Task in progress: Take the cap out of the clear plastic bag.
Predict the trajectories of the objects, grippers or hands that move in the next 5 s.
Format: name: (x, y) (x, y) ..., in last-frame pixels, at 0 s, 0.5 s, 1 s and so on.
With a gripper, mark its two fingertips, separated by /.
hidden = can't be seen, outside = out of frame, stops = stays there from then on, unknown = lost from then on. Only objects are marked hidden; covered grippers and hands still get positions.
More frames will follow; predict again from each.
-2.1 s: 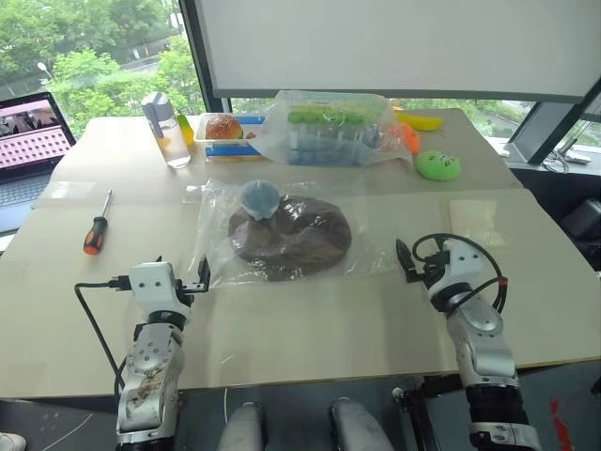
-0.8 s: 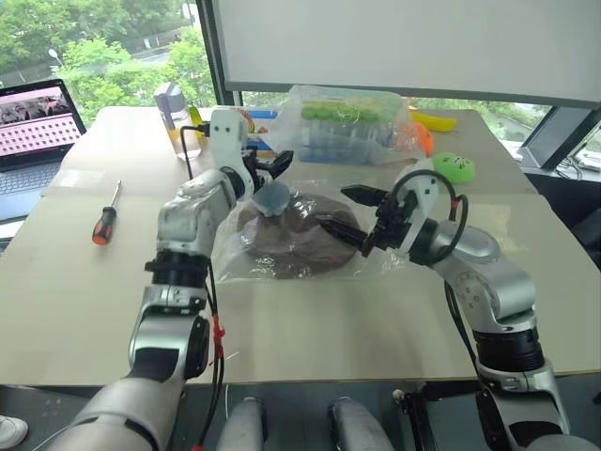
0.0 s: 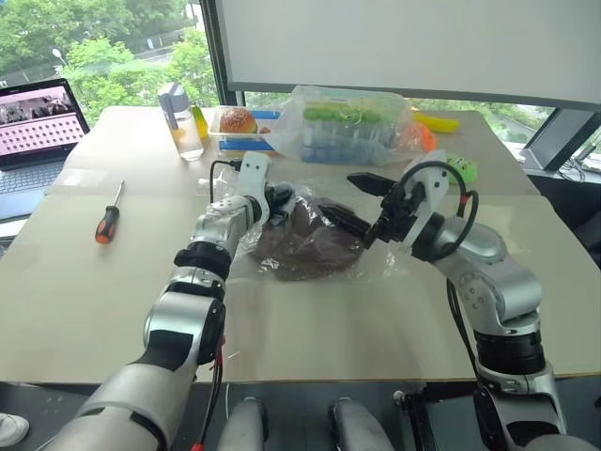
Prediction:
blue-grey plush toy: (279, 201) (193, 150) (136, 182) (105, 213) (115, 215) (100, 216) (102, 216) (105, 217) (103, 217) (106, 214) (100, 218)
brown cap: (306, 238) (296, 237) (300, 236) (298, 236) (297, 236) (286, 236) (290, 235) (294, 236) (301, 243) (327, 207) (321, 207)
clear plastic bag: (304, 232) (292, 232) (296, 231) (295, 230) (293, 230) (284, 232) (287, 229) (291, 228) (301, 241) (319, 214) (319, 217)
left gripper: (273, 189)/(291, 193) (178, 138)/(206, 142) (121, 170)/(148, 170) (90, 190)/(121, 188) (107, 142)/(154, 140) (249, 193)/(271, 231) (227, 232)/(245, 271) (224, 231)/(244, 269) (244, 223)/(264, 260) (254, 218)/(277, 252) (262, 218)/(283, 252)
right gripper: (318, 207)/(347, 177) (308, 196)/(336, 169) (287, 189)/(315, 157) (278, 191)/(303, 154) (292, 219)/(313, 181) (281, 252)/(302, 222) (280, 267)/(293, 243) (288, 263)/(294, 255) (312, 260)/(316, 252) (351, 217)/(352, 209) (355, 225)/(358, 188)

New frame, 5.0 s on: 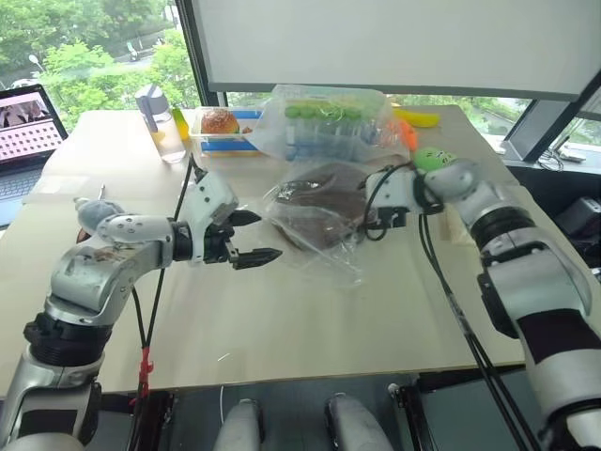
blue-grey plush toy: (100, 218) (105, 214) (107, 213) (108, 211) (107, 211) (110, 211) (110, 213) (118, 213) (113, 214) (107, 216) (117, 212)
brown cap: (321, 207) (327, 206) (329, 205) (331, 205) (328, 206) (324, 206) (322, 209) (324, 213) (316, 217) (302, 225) (274, 195)
clear plastic bag: (319, 217) (323, 217) (326, 216) (327, 216) (319, 215) (317, 210) (317, 214) (318, 217) (311, 220) (299, 225) (274, 206)
left gripper: (262, 218)/(283, 252) (262, 217)/(282, 251) (258, 213)/(278, 247) (257, 211)/(276, 245) (263, 218)/(279, 254) (273, 218)/(292, 251) (287, 231)/(294, 243) (300, 223)/(304, 230) (294, 227)/(298, 234) (281, 240)/(285, 247) (265, 206)/(269, 212)
right gripper: (355, 225)/(358, 188) (338, 237)/(348, 200) (307, 250)/(323, 214) (286, 252)/(304, 223) (306, 218)/(310, 210) (297, 195)/(301, 188) (300, 195)/(305, 188) (297, 195)/(302, 189) (299, 205)/(303, 198) (301, 222)/(305, 214) (281, 219)/(285, 212)

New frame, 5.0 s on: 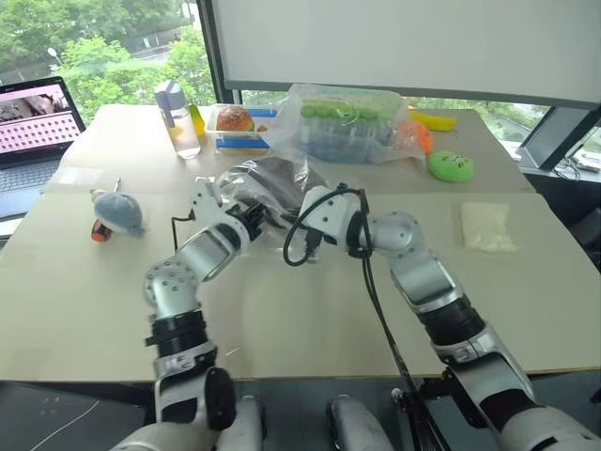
blue-grey plush toy: (117, 212) (117, 212) (117, 212) (115, 213) (102, 219) (104, 217) (106, 215) (107, 213) (109, 213) (107, 212) hidden
brown cap: (274, 195) (260, 195) (263, 203) (275, 201) (243, 206) (245, 207) (247, 208) (249, 208) (253, 210) (264, 221) (267, 230)
clear plastic bag: (274, 206) (265, 210) (266, 204) (276, 199) (254, 205) (255, 209) (255, 212) stops
left gripper: (265, 206)/(269, 212) (245, 207)/(254, 213) (268, 223)/(274, 233) (290, 231)/(295, 242) (226, 232)/(231, 238) (232, 232)/(236, 249) (238, 231)/(241, 261) (246, 231)/(248, 268) (262, 232)/(261, 258) (269, 245)/(271, 253) (267, 234)/(269, 242)

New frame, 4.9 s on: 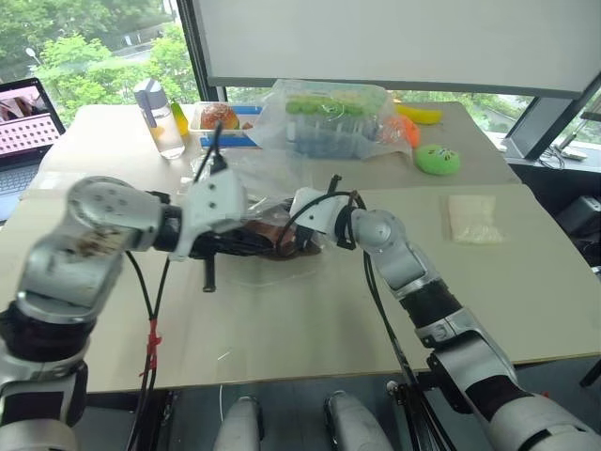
brown cap: (268, 226) (264, 246) (267, 245) (264, 242) (264, 241) (264, 241) (264, 241) (267, 240) (267, 239) (277, 250) (271, 258)
left gripper: (270, 241)/(273, 248) (251, 210)/(251, 216) (240, 252)/(239, 294) (244, 260)/(243, 307) (258, 289)/(259, 304) (262, 277)/(267, 295) (266, 255)/(275, 290) (269, 256)/(279, 295) (276, 272)/(279, 280) (288, 275)/(291, 284) (286, 227)/(284, 279)

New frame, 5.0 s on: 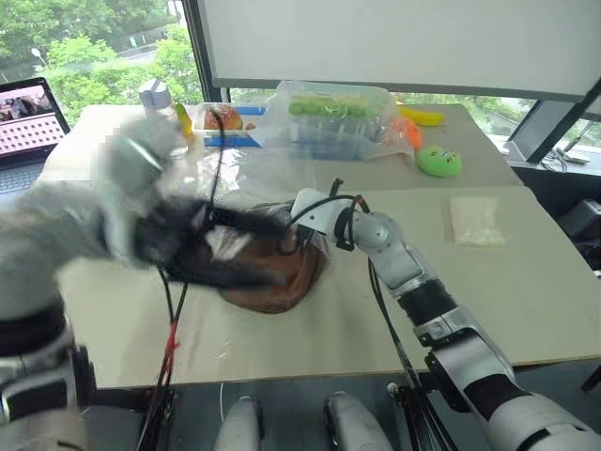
brown cap: (271, 258) (269, 258) (271, 256) (269, 257) (270, 253) (270, 249) (238, 171) (202, 69) (211, 199) (208, 204) (211, 207)
clear plastic bag: (263, 219) (260, 219) (262, 219) (260, 219) (260, 218) (260, 218) (263, 218) (266, 217) (269, 210) (273, 215) (277, 216)
left gripper: (286, 227)/(284, 279) (263, 209)/(270, 250) (250, 271)/(254, 316) (263, 278)/(264, 322) (265, 274)/(268, 303) (268, 271)/(271, 283) (230, 171)/(236, 182) (191, 46)/(197, 55) (211, 211)/(213, 220) (234, 174)/(254, 218) (217, 154)/(245, 167)
right gripper: (284, 208)/(286, 201) (284, 208)/(286, 201) (284, 208)/(286, 201) (284, 208)/(286, 201) (284, 208)/(286, 201) (284, 208)/(286, 201) (284, 207)/(286, 201) (284, 207)/(286, 201) (285, 206)/(289, 200) (282, 212)/(300, 195) (290, 265)/(297, 235)

